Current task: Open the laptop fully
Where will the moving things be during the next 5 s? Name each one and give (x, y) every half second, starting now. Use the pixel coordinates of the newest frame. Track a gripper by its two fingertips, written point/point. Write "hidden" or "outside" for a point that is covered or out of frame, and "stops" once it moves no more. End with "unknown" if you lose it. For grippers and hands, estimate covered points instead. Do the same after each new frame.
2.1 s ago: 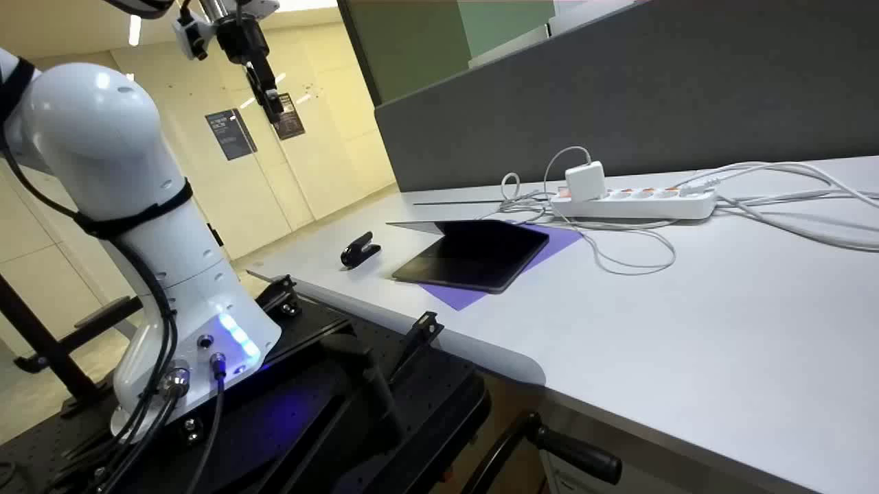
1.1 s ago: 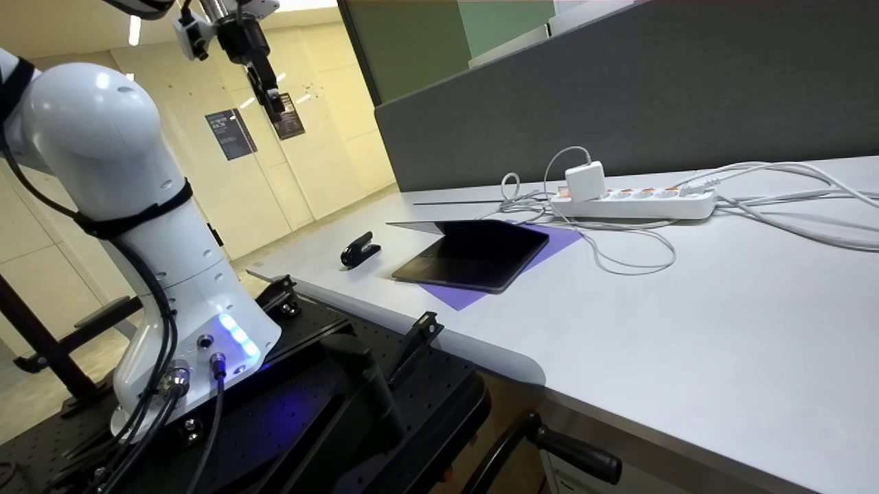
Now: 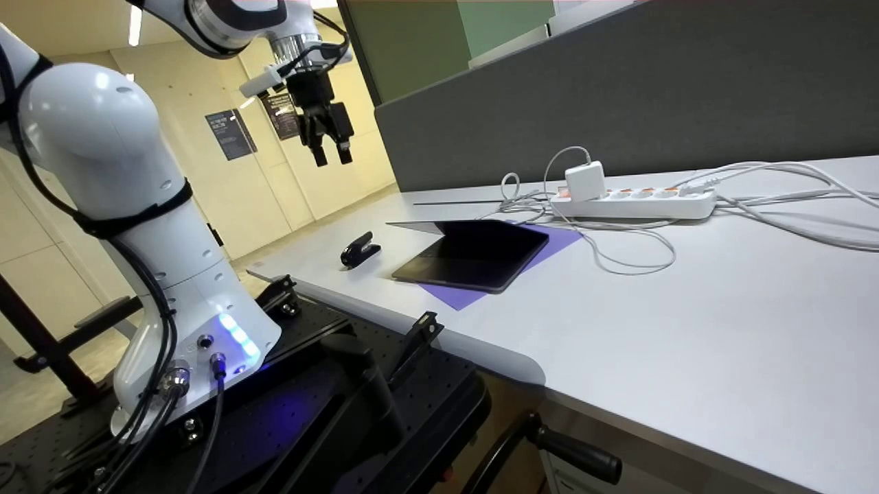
gripper: (348, 162)/(324, 165) (353, 162)/(329, 165) (376, 176)/(356, 177) (392, 211)/(374, 209) (407, 239)/(396, 237) (421, 234)/(421, 234) (431, 229)/(431, 229) (435, 216)/(435, 216) (439, 194)/(438, 194) (445, 183)/(445, 183) (412, 186)/(412, 186)

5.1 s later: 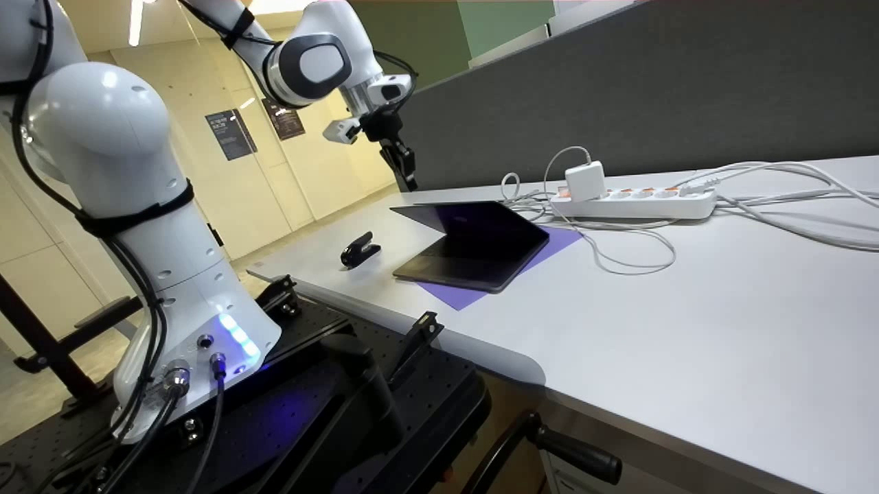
dark gray laptop: (472, 244) (472, 244) (472, 244) (473, 244) (475, 240) (478, 236) (480, 230) stops
gripper: (414, 188)/(413, 188) (408, 197)/(408, 197) (401, 215)/(401, 215) (416, 220)/(416, 220) (426, 213)/(425, 213) (437, 195)/(437, 195) (447, 179)/(446, 179) (451, 173)/(450, 173) (451, 170)/(451, 170) (453, 172)/(453, 172) (471, 171)/(471, 171)

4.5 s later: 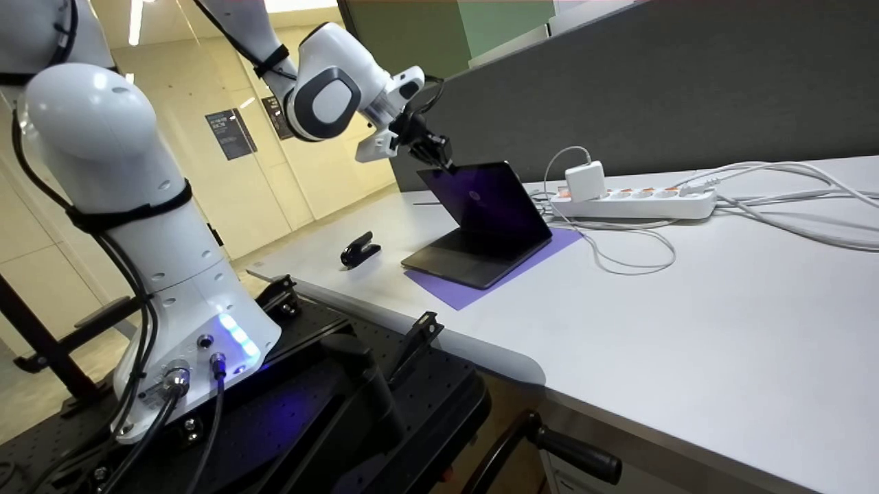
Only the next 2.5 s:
gripper: (454, 172)/(453, 172) (472, 170)/(472, 170) (488, 155)/(488, 155) (511, 134)/(511, 134) (505, 124)/(504, 124) (487, 128)/(487, 128)

